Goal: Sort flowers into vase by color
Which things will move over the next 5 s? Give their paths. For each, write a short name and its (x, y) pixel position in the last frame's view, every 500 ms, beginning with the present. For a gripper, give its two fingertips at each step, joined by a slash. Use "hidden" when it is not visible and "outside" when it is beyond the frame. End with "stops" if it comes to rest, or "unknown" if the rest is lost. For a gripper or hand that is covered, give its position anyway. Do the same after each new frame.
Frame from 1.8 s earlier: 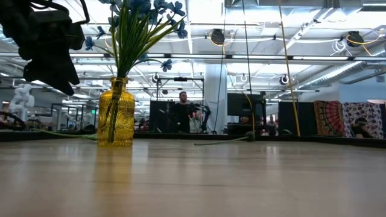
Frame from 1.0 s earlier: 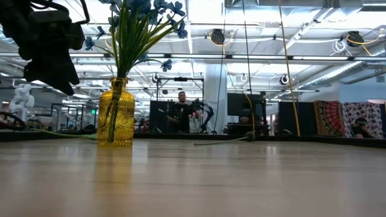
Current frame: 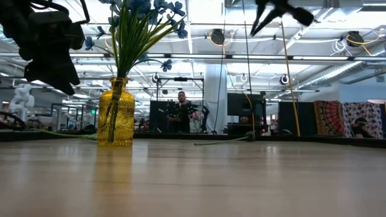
dark flower with thin green stem: (232, 140) (232, 140) (232, 140) (232, 140) (235, 138) (227, 120) (222, 46) hidden hidden hidden (101, 9)
robot's left gripper: (74, 93)/(78, 83) (75, 93)/(77, 84) (75, 93)/(77, 84) (75, 92)/(78, 83) (80, 89)/(83, 79) (78, 91)/(81, 82) (78, 91)/(81, 82) (79, 90)/(81, 81) (76, 92)/(78, 82) stops
robot's right gripper: (253, 36)/(254, 36) (237, 76)/(238, 76) (234, 117)/(236, 117) (230, 136)/(238, 137) (232, 144)/(237, 145) (221, 131)/(221, 131) (215, 45)/(216, 45) outside outside outside outside

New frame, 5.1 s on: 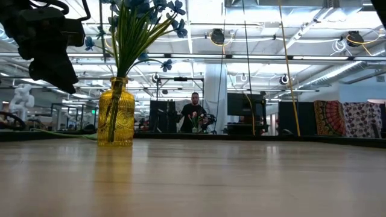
yellow glass vase: (115, 113) (114, 114) (113, 114) (122, 114) (136, 115) stops
bunch of blue flowers: (131, 48) (130, 50) (129, 51) (134, 54) (142, 57) (142, 56) (141, 54) stops
dark flower with thin green stem: (101, 9) (107, 19) (113, 29) (124, 40) (138, 51) (138, 50) stops
robot's left gripper: (75, 92)/(76, 82) (75, 92)/(76, 82) (75, 92)/(76, 82) (76, 92)/(77, 82) (76, 91)/(78, 81) (76, 91)/(77, 82) (73, 93)/(74, 83) (74, 92)/(74, 83) (71, 106)/(76, 101) (81, 121)/(83, 120) (91, 128)/(95, 128)
robot's right gripper: outside outside outside (117, 30)/(117, 30) (129, 52)/(129, 52) (130, 52)/(131, 52) (136, 23)/(143, 28) (158, 21)/(165, 30) (166, 31)/(173, 40) (166, 32)/(173, 41) (172, 36)/(177, 44)

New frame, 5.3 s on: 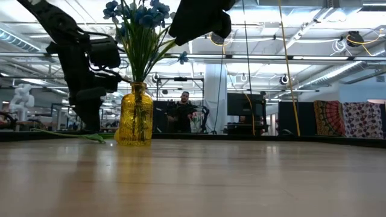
yellow tulip: (89, 136) (89, 136) (88, 136) (92, 128) (96, 81) (100, 34) (109, 14) (121, 10) (134, 7) (136, 9) (136, 13)
robot's left gripper: (95, 129)/(98, 130) (94, 135)/(95, 136) (87, 147)/(87, 148) (98, 129)/(99, 129) (117, 71)/(117, 71) (115, 19)/(115, 18) outside outside outside outside outside
robot's right gripper: (173, 37)/(177, 44) (182, 44)/(186, 51) (183, 45)/(187, 51) (183, 45)/(186, 51) (198, 57)/(202, 62) (223, 79)/(228, 79) (245, 59)/(250, 59) (234, 2)/(237, 11) outside outside outside

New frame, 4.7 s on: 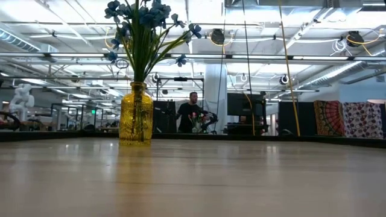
yellow tulip: (136, 11) (136, 14) (136, 19) (136, 25) stops

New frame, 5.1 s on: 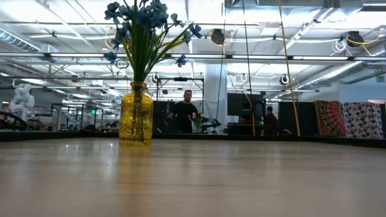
robot's right gripper: outside outside outside outside outside outside outside outside outside (300, 2)/(300, 2) (310, 23)/(310, 23)

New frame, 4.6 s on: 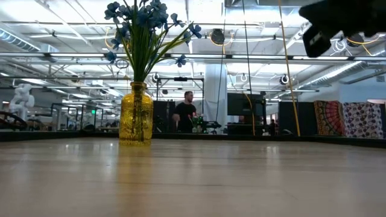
robot's left gripper: outside outside outside outside outside outside (101, 6)/outside (107, 58)/(101, 50) (103, 54)/(97, 46) (102, 58)/(96, 52) (102, 58)/(97, 51)
robot's right gripper: (300, 9)/(300, 9) (314, 27)/(314, 27) (318, 28)/(318, 28) (318, 49)/(318, 49) stops

